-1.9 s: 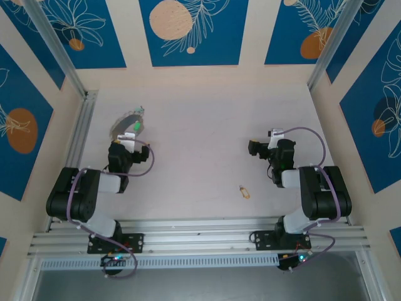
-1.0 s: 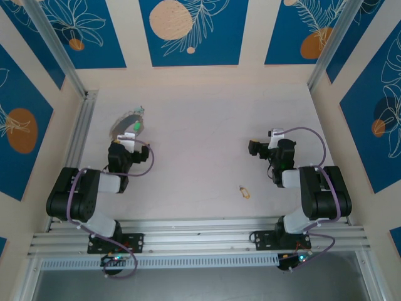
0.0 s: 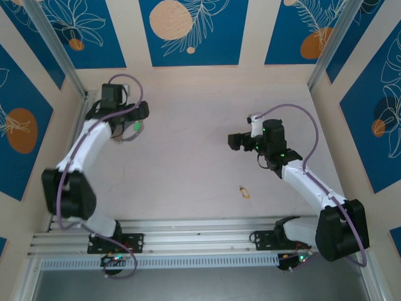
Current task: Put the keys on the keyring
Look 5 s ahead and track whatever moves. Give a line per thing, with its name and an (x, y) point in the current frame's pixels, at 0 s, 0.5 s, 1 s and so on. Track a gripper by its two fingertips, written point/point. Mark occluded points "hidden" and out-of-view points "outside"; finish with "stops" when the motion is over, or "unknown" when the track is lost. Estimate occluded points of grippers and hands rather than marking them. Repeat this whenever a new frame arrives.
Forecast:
metal keyring plate with tagged keys: (127, 127) (127, 127) (127, 127) (127, 127) (128, 131) (144, 152) (160, 175) (167, 184) stops
robot's left gripper: (121, 112)/(143, 109) (129, 122)/(148, 117) (132, 127)/(150, 122) (133, 136)/(151, 131) (135, 139)/(153, 135) (152, 161)/(171, 159) (168, 190)/(188, 190) (175, 162)/(181, 162) (177, 171)/(183, 172) (183, 172)/(187, 173) (181, 173)/(184, 174)
robot's right gripper: (231, 135)/(251, 131) (229, 141)/(247, 134) (231, 138)/(250, 132) (237, 135)/(256, 128) (239, 135)/(259, 128) (242, 134)/(262, 128) (243, 136)/(264, 130) (242, 140)/(261, 136) (234, 145)/(251, 140) stops

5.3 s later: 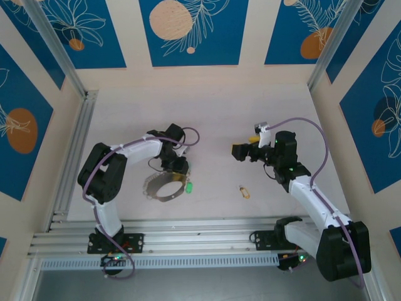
metal keyring plate with tagged keys: (166, 184) (165, 184) (163, 185) (165, 182) (166, 179) (168, 177) (168, 177) (168, 177) (169, 177) (169, 176) (175, 169)
robot's left gripper: (180, 173)/(185, 174) (179, 172)/(184, 173) (176, 173)/(181, 173) (178, 168)/(183, 169) (178, 164)/(183, 166) (180, 163)/(184, 164) (181, 161)/(185, 163) (181, 162)/(186, 163) (183, 162)/(186, 163) (185, 163)/(185, 163) (187, 153)/(187, 153)

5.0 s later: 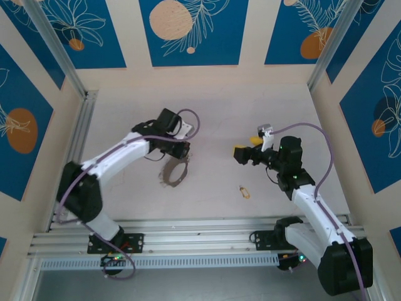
metal keyring plate with tagged keys: (175, 169) (203, 162) (197, 174) (181, 184) (185, 179) (192, 182) (188, 178) (192, 174) (194, 178) (191, 180) (191, 181)
robot's left gripper: (187, 153)/(187, 153) (190, 153)/(190, 153) (190, 157)/(190, 157) (189, 161)/(189, 161) (189, 161)/(189, 161) stops
robot's right gripper: (234, 146)/(249, 139) (216, 175)/(221, 155) (212, 171)/(212, 161) (204, 170)/(203, 162) (194, 167)/(193, 163) (190, 166)/(189, 166) (192, 167)/(192, 164) (198, 173)/(197, 157) (192, 166)/(191, 157) (191, 164)/(190, 160) (190, 162)/(190, 161)

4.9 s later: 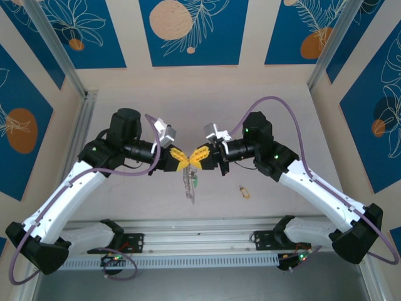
metal keyring plate with tagged keys: (189, 181) (195, 181) (197, 182) (197, 179) (198, 181) (198, 181) (198, 181) (198, 183) (197, 186) (195, 189) (195, 189)
robot's left gripper: (188, 163)/(188, 163) (180, 157)/(180, 168) (182, 158)/(181, 165) (184, 158)/(182, 165) (184, 161)/(183, 166) (185, 155)/(180, 176) (188, 159)/(177, 182) (190, 159)/(180, 178) (188, 165)/(185, 170) (186, 171)/(186, 171) (186, 172)/(186, 172)
robot's right gripper: (190, 162)/(190, 161) (193, 161)/(193, 160) (195, 167)/(195, 166) (195, 167)/(194, 166) (192, 166)/(192, 165) (201, 174)/(200, 174) (205, 175)/(205, 174) (196, 165)/(195, 164) (196, 164)/(196, 164) stops

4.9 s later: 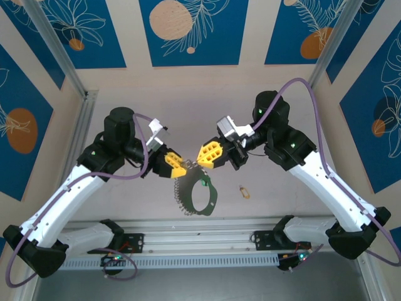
robot's right gripper: (198, 162)/(198, 161) (199, 160)/(199, 159) (195, 156)/(195, 155) (194, 161)/(194, 160) (202, 162)/(202, 161) (202, 162)/(201, 154) (217, 139)/(216, 123) (213, 157)/(211, 152) (206, 166)/(204, 163) (205, 171)/(203, 169) (209, 171)/(208, 169)

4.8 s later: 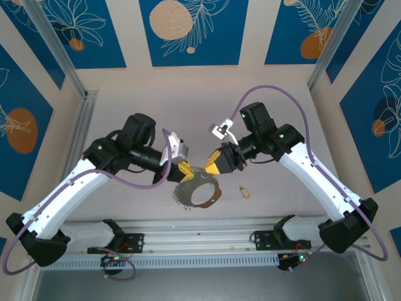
metal keyring plate with tagged keys: (197, 187) (198, 187) (207, 187) (209, 185) (193, 181) (195, 180) (197, 179) stops
robot's left gripper: (192, 176)/(192, 176) (192, 176)/(192, 176) (194, 174)/(194, 175) (193, 157)/(192, 181) (194, 154)/(193, 170) (197, 158)/(196, 167) (196, 164)/(196, 164) (196, 163)/(196, 163) (194, 164)/(194, 164) (192, 158)/(192, 158) (193, 156)/(193, 156)
robot's right gripper: (206, 171)/(205, 170) (208, 170)/(208, 169) (212, 169)/(212, 169) (210, 172)/(209, 171) (203, 169)/(203, 169) (202, 166)/(202, 166) (201, 165)/(201, 164) (200, 165)/(201, 153) (223, 164)/(232, 154) (236, 183)/(249, 187) (236, 192)/(251, 196)

